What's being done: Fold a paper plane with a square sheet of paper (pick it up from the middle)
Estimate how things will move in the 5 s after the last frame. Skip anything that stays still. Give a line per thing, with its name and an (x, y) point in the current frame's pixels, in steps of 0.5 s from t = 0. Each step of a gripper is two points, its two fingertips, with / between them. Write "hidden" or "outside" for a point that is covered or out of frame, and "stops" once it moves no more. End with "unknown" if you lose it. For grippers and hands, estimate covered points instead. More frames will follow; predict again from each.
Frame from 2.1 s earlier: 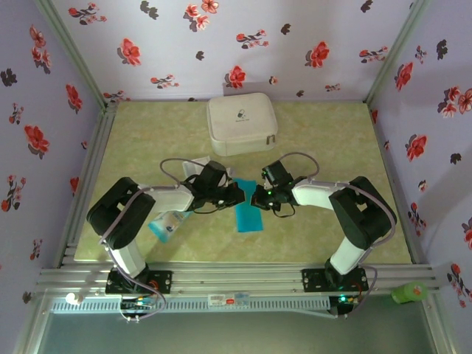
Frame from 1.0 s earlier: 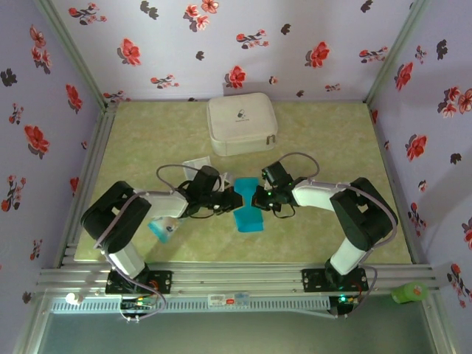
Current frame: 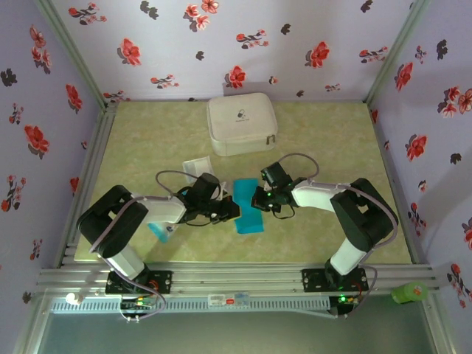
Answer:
robot's left gripper: (241, 215)/(242, 214) (241, 223)/(241, 223) (241, 221)/(241, 221) (241, 227)/(241, 227) (236, 234)/(236, 234) (232, 216)/(232, 216) (238, 198)/(238, 198) (236, 202)/(237, 202) (239, 188)/(240, 188) (234, 193)/(234, 193) (234, 191)/(234, 191)

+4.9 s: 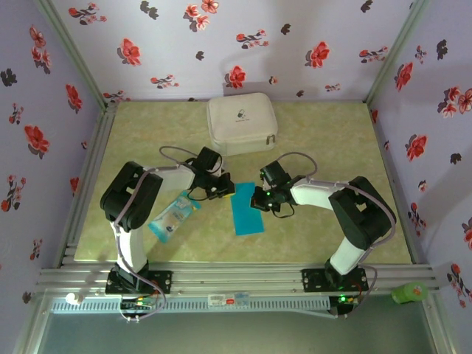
robot's left gripper: (234, 192)/(234, 192) (234, 190)/(235, 190) (232, 186)/(232, 186) (231, 184)/(231, 183) (231, 182)/(231, 182) (229, 180)/(229, 180) (227, 179)/(228, 178) (240, 200)/(241, 199) (237, 206)/(239, 205) (241, 213)/(243, 212) (236, 228)/(238, 228)

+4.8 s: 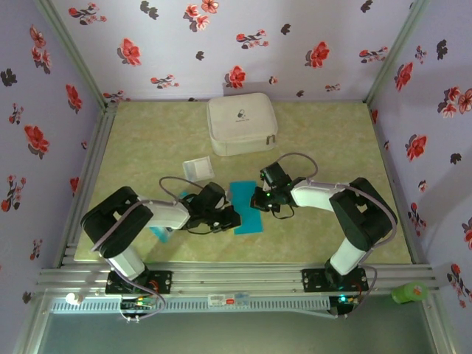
robot's left gripper: (240, 225)/(241, 224) (232, 234)/(234, 234) (232, 217)/(234, 217) (232, 189)/(234, 188) (239, 187)/(241, 186) (237, 189)/(239, 188) (237, 189)/(239, 189) (237, 189)/(239, 188) (239, 186)/(243, 185) (232, 171)/(240, 169) (227, 182)/(236, 184)
robot's right gripper: (254, 206)/(254, 206) (254, 206)/(254, 206) (254, 206)/(255, 206) (259, 200)/(264, 203) (267, 216)/(272, 220) (263, 221)/(269, 226) (258, 220)/(264, 224) (254, 213)/(260, 218) (255, 208)/(257, 210) (254, 208)/(255, 209) (256, 204)/(256, 204)

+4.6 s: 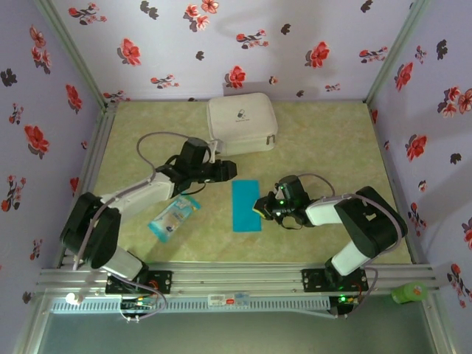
robot's left gripper: (229, 171)/(237, 170) (226, 182)/(235, 185) (249, 213)/(255, 223) (248, 215)/(256, 227) (251, 212)/(258, 222) (255, 211)/(258, 216) (255, 214)/(255, 214) (253, 208)/(254, 208) stops
robot's right gripper: (254, 208)/(255, 209) (256, 202)/(256, 202) (254, 200)/(255, 201) (254, 201)/(255, 202) (254, 201)/(255, 202) (255, 202)/(255, 202) (255, 203)/(255, 203) (260, 196)/(267, 203) (273, 204)/(275, 206) (263, 217)/(263, 217) (263, 212)/(263, 212)

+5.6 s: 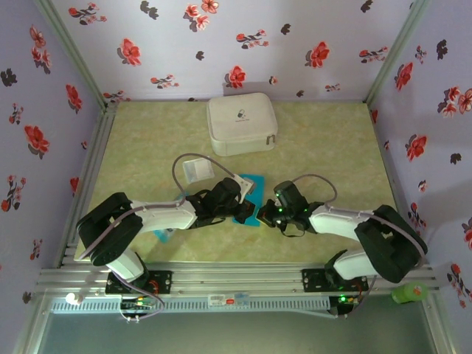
robot's left gripper: (254, 206)/(254, 206) (251, 206)/(252, 206) (248, 201)/(249, 201) (248, 203)/(249, 203) (247, 204)/(247, 204) (247, 204)/(248, 204) stops

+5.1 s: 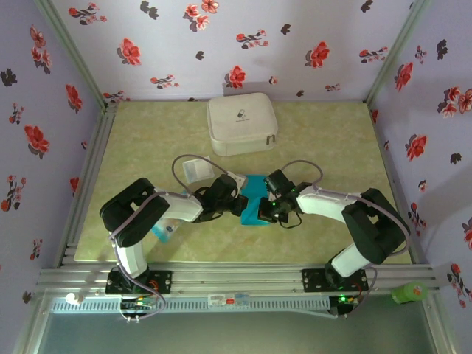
robot's right gripper: (261, 218)/(261, 218) (261, 218)/(262, 218) (262, 218)/(262, 218) (262, 218)/(262, 218) (262, 218)/(262, 218) (261, 214)/(261, 214) (251, 201)/(251, 201) (253, 207)/(253, 207) (257, 202)/(257, 202) (261, 203)/(261, 203) (261, 195)/(261, 195)

